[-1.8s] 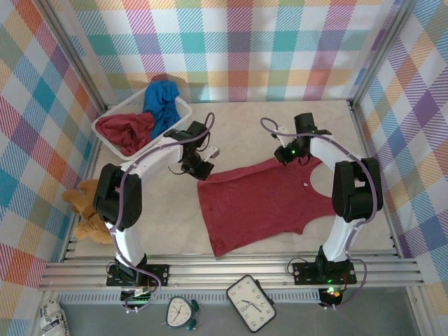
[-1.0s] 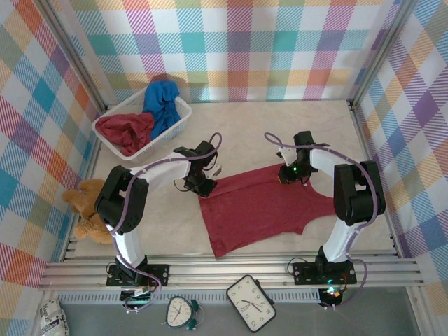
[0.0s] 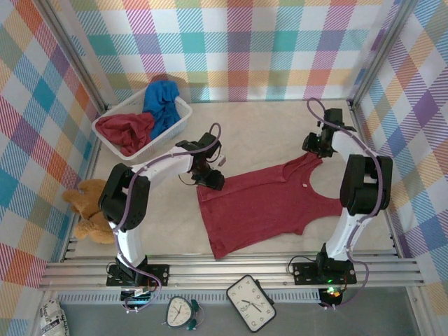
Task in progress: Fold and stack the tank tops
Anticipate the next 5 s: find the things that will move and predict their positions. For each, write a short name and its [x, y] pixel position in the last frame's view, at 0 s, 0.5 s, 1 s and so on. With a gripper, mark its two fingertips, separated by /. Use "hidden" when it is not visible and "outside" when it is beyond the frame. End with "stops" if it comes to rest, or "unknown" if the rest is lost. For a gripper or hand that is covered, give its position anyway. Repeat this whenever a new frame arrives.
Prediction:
dark red tank top: [261, 204] [261, 204] [261, 204] [261, 205] [262, 203] [263, 199] [262, 197] [261, 193] [258, 187] [253, 176] [253, 176]
robot's left gripper: [211, 185]/[220, 188] [208, 190]/[217, 193] [206, 196]/[214, 198] [205, 196]/[214, 199] [205, 195]/[214, 199] [206, 185]/[214, 189] [206, 180]/[215, 183] [211, 188]/[215, 189] [206, 173]/[210, 175] [200, 160]/[209, 163] [191, 199]/[201, 198]
robot's right gripper: [307, 148]/[315, 151] [310, 152]/[315, 154] [320, 158]/[321, 158] [325, 166]/[325, 167] [325, 163]/[326, 163] [325, 157]/[329, 162] [322, 154]/[327, 159] [278, 173]/[283, 176] [272, 165]/[276, 167] [266, 159]/[273, 160] [266, 195]/[275, 189]

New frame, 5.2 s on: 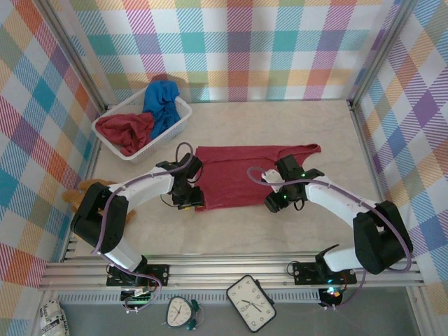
dark red tank top: [253, 176] [253, 176] [253, 176] [253, 177] [253, 178] [252, 180] [252, 178] [251, 176] [251, 176] [250, 176] [242, 177]
robot's left gripper: [191, 206]/[200, 205] [197, 203]/[203, 202] [200, 202]/[200, 202] [196, 213]/[196, 213] [196, 212]/[196, 212] [196, 200]/[196, 200] [195, 187]/[195, 187] [195, 181]/[196, 181] [189, 177]/[199, 178] [202, 197]/[210, 197] [189, 195]/[196, 195]
robot's right gripper: [270, 205]/[279, 197] [275, 205]/[285, 197] [277, 206]/[284, 199] [279, 204]/[283, 201] [278, 203]/[280, 202] [276, 194]/[277, 193] [274, 188]/[276, 187] [274, 186]/[277, 185] [280, 179]/[287, 176] [285, 189]/[294, 184] [283, 211]/[292, 203]

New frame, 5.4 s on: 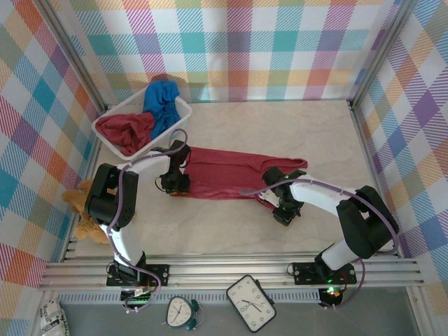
robot's left gripper: [176, 192]/[183, 192] [175, 192]/[182, 192] [174, 192]/[182, 192] [174, 192]/[181, 192] [174, 191]/[181, 192] [174, 191]/[181, 192] [174, 191]/[181, 192] [174, 191]/[181, 192] [174, 191]/[182, 192] [183, 167]/[192, 167] [186, 161]/[194, 161]
robot's right gripper: [285, 220]/[292, 210] [289, 213]/[290, 212] [289, 201]/[290, 200] [291, 189]/[292, 188] [291, 186]/[296, 183] [291, 190]/[298, 187] [290, 190]/[294, 188] [293, 183]/[294, 182] [293, 186]/[298, 183] [279, 186]/[288, 185] [265, 188]/[274, 191]

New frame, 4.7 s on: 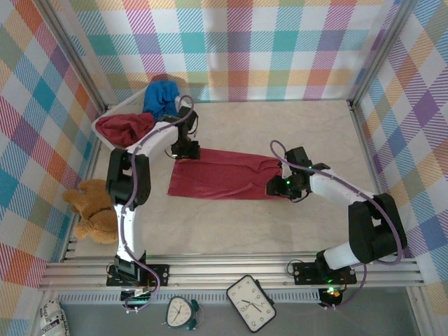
dark red tank top: [236, 176] [236, 176] [238, 179] [240, 182] [241, 182] [241, 181] [241, 181] [241, 181] [246, 178] [255, 172] [257, 168]
robot's left gripper: [186, 158]/[194, 158] [185, 162]/[193, 163] [185, 182]/[193, 181] [191, 196]/[200, 194] [180, 183]/[191, 182] [180, 191]/[190, 190] [180, 191]/[188, 191] [183, 191]/[183, 191] [194, 174]/[195, 174] [224, 154]/[224, 154] [237, 148]/[237, 148]
robot's right gripper: [269, 192]/[278, 193] [267, 186]/[276, 188] [280, 172]/[289, 173] [286, 165]/[295, 164] [276, 160]/[286, 157] [223, 194]/[232, 187] [202, 227]/[210, 217] [201, 222]/[203, 219] [210, 208]/[211, 208] [241, 188]/[241, 187] [257, 182]/[257, 182]

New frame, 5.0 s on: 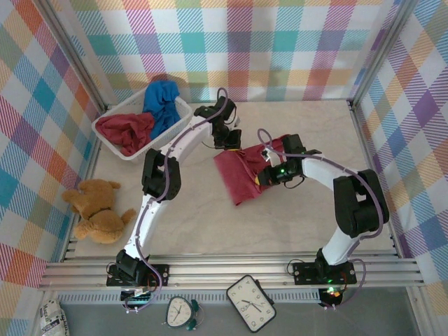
dark red tank top: [257, 168] [260, 166] [261, 166] [261, 166] [261, 166] [261, 166] [251, 170] [228, 184] [217, 196] [221, 193] [226, 190]
robot's left gripper: [237, 148]/[237, 148] [239, 148]/[245, 147] [233, 147]/[243, 146] [213, 163]/[223, 164] [213, 164]/[222, 165] [217, 165]/[220, 165] [213, 166]/[214, 166] [182, 184]/[182, 184] [179, 175]/[179, 175] [203, 162]/[203, 162] [219, 156]/[219, 156]
robot's right gripper: [257, 182]/[258, 182] [264, 176]/[266, 176] [279, 172]/[284, 173] [259, 178]/[267, 175] [239, 198]/[247, 191] [238, 198]/[245, 190] [239, 197]/[240, 196] [212, 220]/[212, 220] [208, 215]/[208, 215] [229, 202]/[229, 202] [246, 191]/[247, 191]

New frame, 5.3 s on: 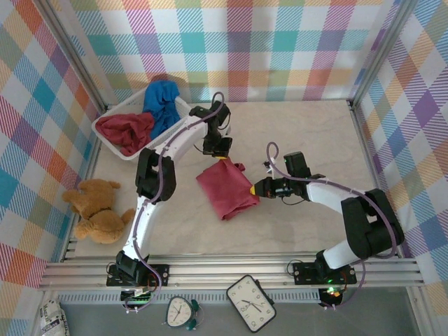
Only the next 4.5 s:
dark red tank top: [228, 188] [229, 187] [230, 186] [230, 183] [231, 182] [230, 180] [240, 175] [275, 162] [301, 155] [327, 148]
robot's left gripper: [224, 157]/[224, 157] [222, 152]/[231, 152] [209, 170]/[217, 170] [204, 186]/[212, 185] [200, 188]/[210, 186] [196, 172]/[207, 171] [184, 162]/[196, 161] [149, 138]/[169, 135] [122, 136]/[140, 129] [118, 127]/[135, 119]
robot's right gripper: [252, 191]/[252, 191] [261, 187]/[266, 188] [244, 197]/[251, 196] [250, 189]/[257, 188] [255, 182]/[266, 180] [245, 188]/[256, 185] [259, 174]/[260, 174] [299, 165]/[301, 165] [331, 156]/[333, 155] [348, 153]/[352, 152]

